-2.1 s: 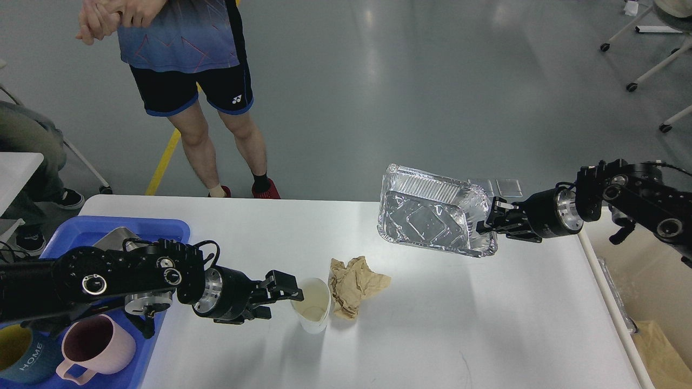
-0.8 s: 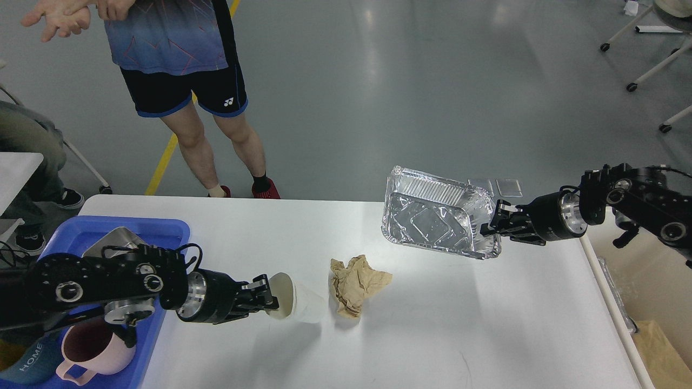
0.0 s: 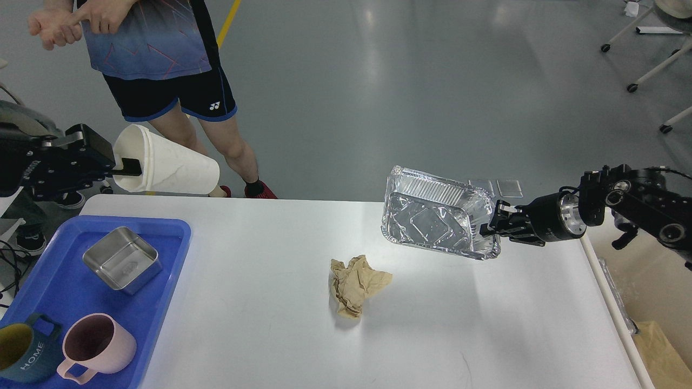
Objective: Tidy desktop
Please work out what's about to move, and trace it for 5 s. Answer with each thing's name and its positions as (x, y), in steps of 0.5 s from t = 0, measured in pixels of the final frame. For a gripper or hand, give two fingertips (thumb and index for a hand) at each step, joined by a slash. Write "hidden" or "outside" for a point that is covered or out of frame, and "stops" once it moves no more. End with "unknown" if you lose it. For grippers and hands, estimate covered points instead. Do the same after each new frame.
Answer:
white paper cup: (164, 163) (233, 140) (362, 161) (432, 203) (462, 211) (462, 216) (459, 218) (458, 219) (462, 221) stops
hand on the left: (30, 31)/(48, 48) (28, 31)/(47, 48) (27, 30)/(47, 44) (32, 22)/(53, 38) (30, 22)/(52, 38) (28, 23)/(49, 39) (18, 22)/(41, 38) (21, 21)/(44, 37) (19, 21)/(44, 38) (4, 24)/(24, 32) (13, 13)/(25, 19)
hand on the right: (67, 23)/(94, 31) (69, 23)/(89, 28) (60, 11)/(80, 17) (65, 3)/(81, 9) (72, 7)/(86, 14) (62, 7)/(79, 12) (77, 10)/(93, 9) (80, 4)/(97, 7) (66, 6)/(86, 8) (80, 2)/(98, 7) outside
robot's left gripper: (139, 167)/(139, 168) (219, 143)/(219, 143) (357, 160)/(356, 161) (417, 200)/(401, 208) (430, 184)/(394, 205) (333, 153)/(300, 179) (153, 145)/(124, 179) (144, 155)/(115, 189) (271, 244)/(239, 265) (322, 262)/(290, 280) (354, 271)/(322, 288)
robot's right gripper: (478, 229)/(478, 229) (475, 229)/(475, 229) (477, 231)/(477, 231) (475, 233)/(475, 233) (475, 234)/(475, 234) (475, 234)/(475, 234) (471, 235)/(471, 235) (470, 235)/(470, 235) (474, 238)/(474, 238) stops

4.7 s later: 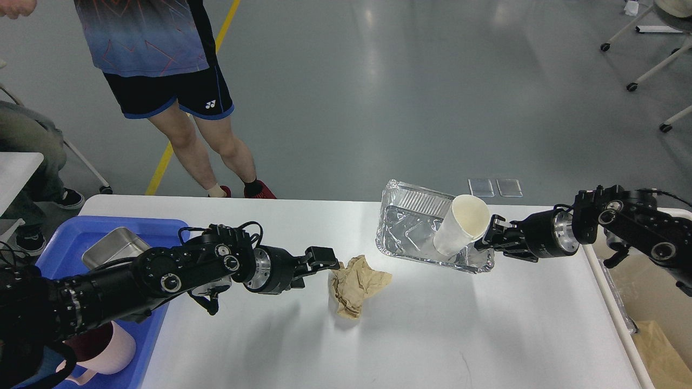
crumpled brown paper: (357, 286) (359, 284) (361, 281) (362, 280) (363, 279) (367, 285) (338, 272) (277, 238) (200, 184) (204, 149) (323, 159)
hand on the left: (1, 14)/(14, 17) (22, 12)/(33, 20) (43, 10)/(52, 23) (55, 15)/(65, 29) (61, 21)/(78, 38) (67, 29)/(88, 48) (61, 30)/(85, 52) (53, 31)/(80, 55) (46, 33)/(74, 51) (56, 44)/(72, 57) (114, 66)/(102, 79)
hand on the right: outside outside (73, 8)/(82, 25) (82, 10)/(85, 36) (87, 15)/(97, 45) (94, 20)/(104, 56) (88, 22)/(98, 59) (80, 24)/(90, 62) (94, 14)/(108, 35) (125, 20)/(140, 27) (151, 51)/(160, 63)
robot's left gripper: (336, 264)/(303, 281) (366, 275)/(334, 292) (373, 279)/(341, 296) (355, 273)/(324, 292) (357, 271)/(330, 288) (352, 280)/(351, 281) (366, 274)/(366, 274) (266, 236)/(266, 236) (160, 160)/(160, 160) (193, 132)/(193, 132) (340, 146)/(340, 146)

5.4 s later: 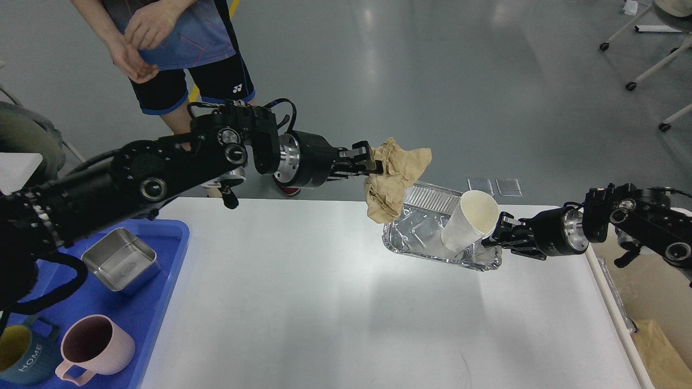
white paper cup: (470, 220) (470, 220) (471, 223) (473, 221) (474, 221) (494, 215) (575, 224) hidden hidden hidden (638, 346)
crumpled brown paper: (394, 177) (430, 210) (426, 228) (426, 228) (428, 227) (447, 216) (541, 218) (649, 250) (689, 265) (659, 297) (629, 312)
aluminium foil tray: (442, 224) (442, 224) (441, 227) (441, 227) (442, 226) (462, 217) (554, 222) (656, 248) (691, 262) (662, 302) (645, 330)
hand on the left: (152, 67)/(142, 81) outside outside outside outside (98, 3)/(112, 12) (96, 5)/(110, 16) (89, 8)/(104, 21) (84, 10)/(102, 24) (71, 8)/(94, 23) (80, 8)/(98, 21)
hand on the right: (126, 31)/(134, 48) outside outside outside outside (119, 4)/(126, 13) (117, 6)/(122, 17) (114, 9)/(117, 24) (110, 11)/(113, 28) (101, 10)/(106, 28) (103, 7)/(108, 23)
robot's left gripper: (391, 181)/(390, 181) (426, 194)/(392, 208) (426, 185)/(391, 204) (359, 121)/(350, 161) (227, 119)/(257, 153) (204, 155)/(236, 184) (200, 165)/(232, 194) (203, 174)/(235, 204) (204, 180)/(235, 209) stops
robot's right gripper: (479, 239)/(479, 239) (479, 240)/(479, 240) (479, 242)/(479, 242) (479, 241)/(479, 241) (480, 240)/(480, 240) (491, 228)/(491, 228) (590, 252)/(590, 252) outside outside outside outside

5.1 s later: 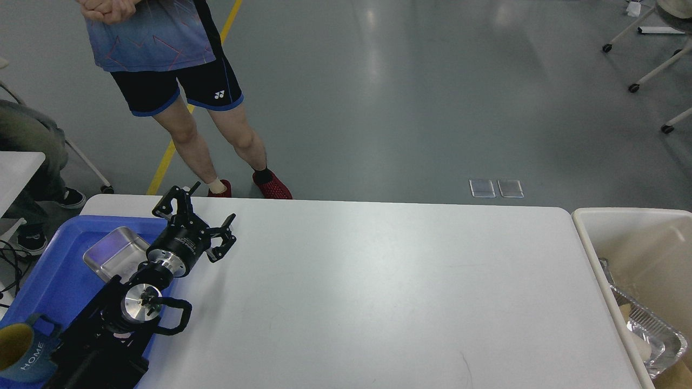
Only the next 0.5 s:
hand on the left: (81, 8)/(98, 21) (104, 6)/(122, 19)
hand on the right: (104, 6)/(108, 23) (123, 6)/(128, 22)
robot's right gripper: outside (613, 94)/(574, 128)

